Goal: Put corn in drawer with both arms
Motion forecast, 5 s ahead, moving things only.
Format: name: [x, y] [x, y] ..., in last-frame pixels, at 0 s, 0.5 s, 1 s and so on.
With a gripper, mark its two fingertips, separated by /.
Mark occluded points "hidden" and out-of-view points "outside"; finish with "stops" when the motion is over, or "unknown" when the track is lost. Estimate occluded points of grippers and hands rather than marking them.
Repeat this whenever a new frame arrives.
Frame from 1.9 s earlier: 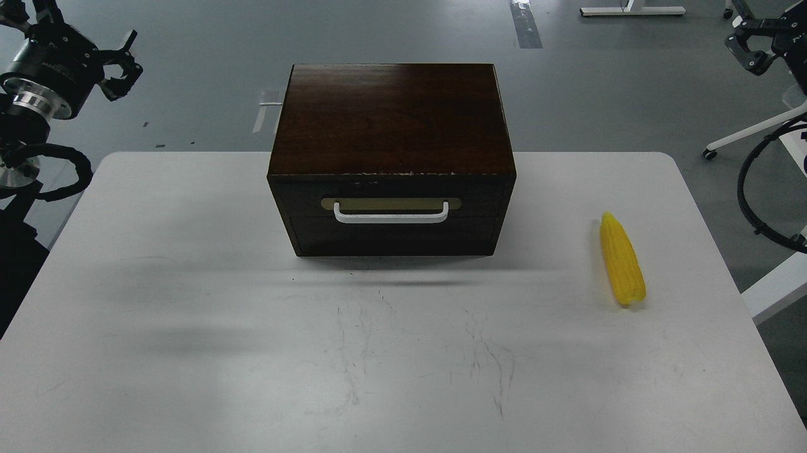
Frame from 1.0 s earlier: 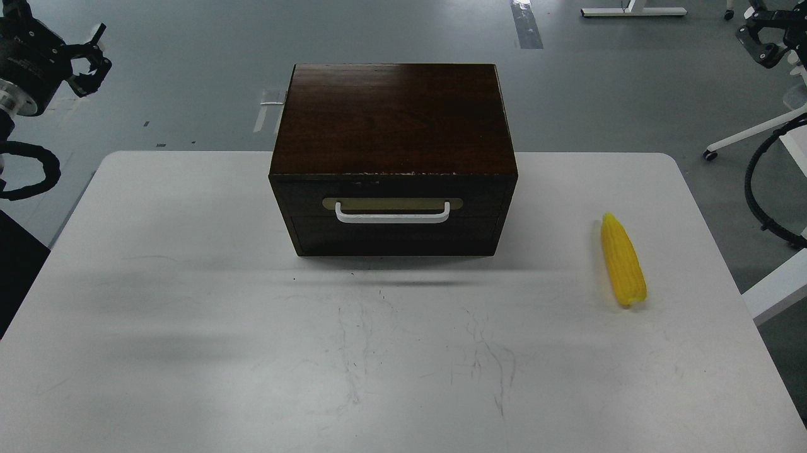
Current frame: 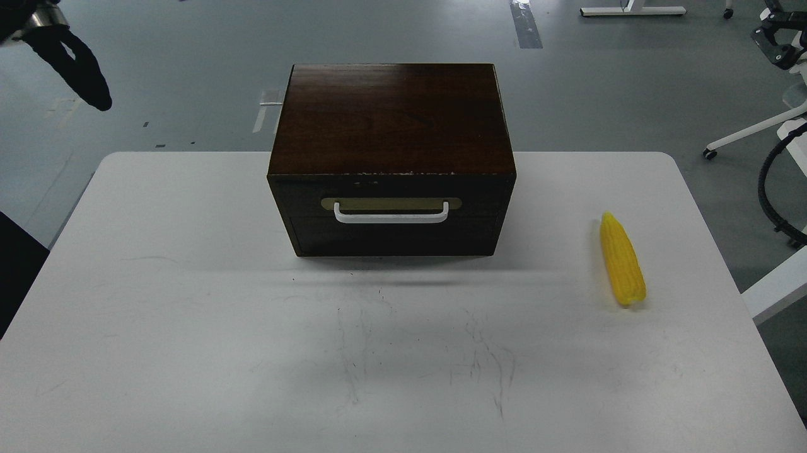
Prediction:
robot's left gripper: outside [531, 138]/[496, 96] [491, 251]/[484, 194] [449, 257]/[442, 206] [404, 254]/[396, 208] [390, 258]/[381, 213] [381, 256]/[372, 212] [385, 261]/[377, 216] [388, 274]/[383, 228] [393, 281]/[389, 234] [393, 285]/[390, 237]

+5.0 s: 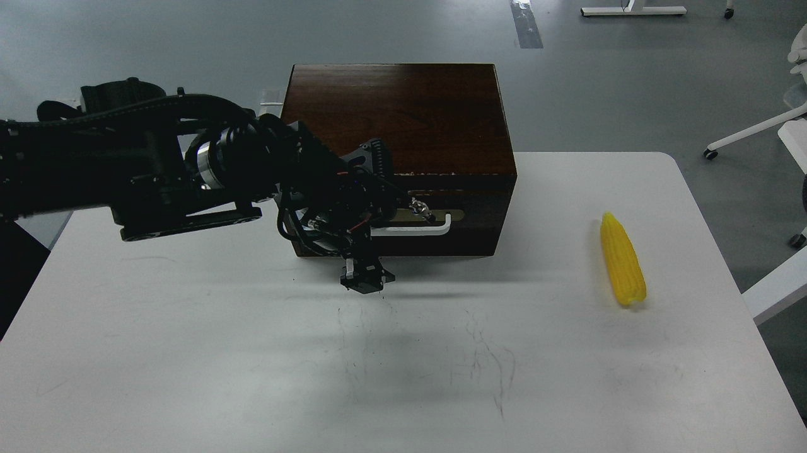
dark wooden drawer with white handle: [392, 213] [393, 217] [393, 222] [394, 226] [396, 231] stops
robot's left gripper: [393, 285]/[390, 238] [396, 288]/[393, 240] [397, 306]/[397, 256] [399, 318]/[399, 268] [399, 329]/[401, 277] [401, 336]/[404, 283] [404, 344]/[409, 289] [404, 347]/[409, 289] [405, 348]/[411, 290] [405, 340]/[409, 281] [405, 333]/[408, 274]

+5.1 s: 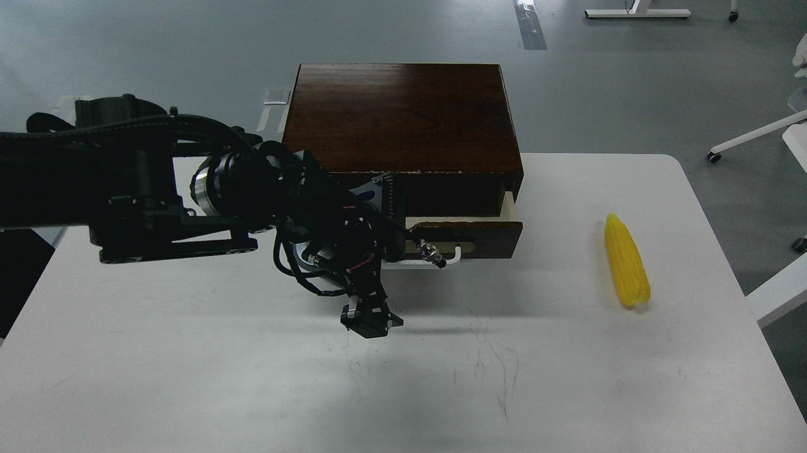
yellow corn cob: [623, 260] [623, 260] [623, 260] [623, 260] [623, 260] [623, 260] [623, 260] [623, 260] [623, 260] [613, 259] [602, 258]
robot's left gripper: [405, 330]/[407, 272] [405, 322]/[406, 263] [403, 319]/[404, 260] [467, 234]/[443, 183] outside outside outside outside outside stops
robot's right gripper: outside outside outside outside outside outside/[794, 15] [673, 107]/[717, 127] [625, 207]/[671, 215] [612, 244]/[653, 248] [608, 239]/[646, 243] [592, 239]/[624, 244]

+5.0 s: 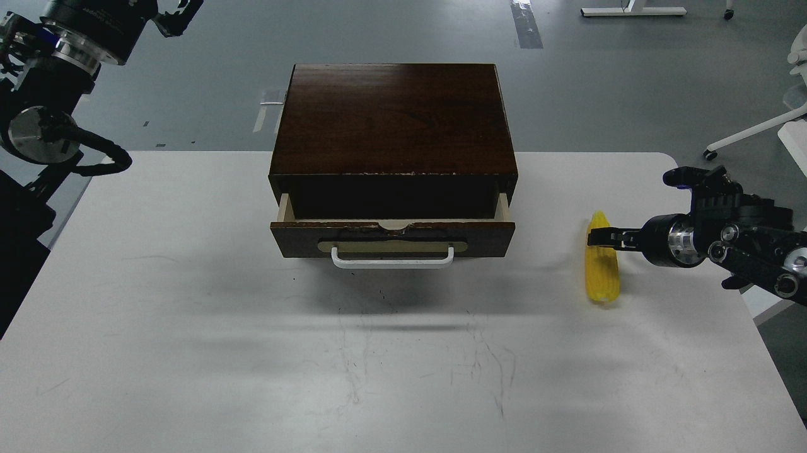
yellow corn cob: [601, 258] [607, 195] [613, 108] [603, 27] [454, 89] [426, 178] [424, 201] [426, 206] [429, 208] [431, 209] hidden
robot's right gripper: [593, 239]/[625, 244] [600, 246]/[605, 247] [634, 171]/[634, 171] [595, 7]/[595, 7] [440, 86]/[440, 86] [421, 184]/[421, 184] [417, 202]/[417, 202] [420, 209]/[420, 209] [424, 228]/[421, 193] [428, 228]/[424, 183] [382, 129]/[411, 71]

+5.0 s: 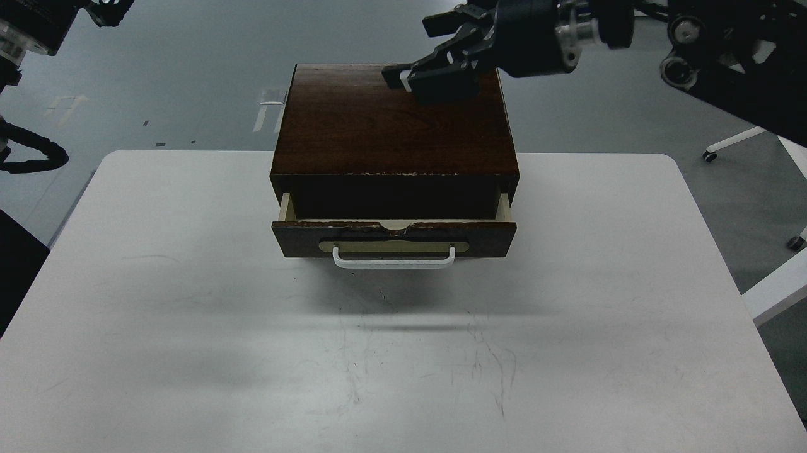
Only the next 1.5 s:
robot's right gripper: [384, 99]/[419, 48] outside outside outside

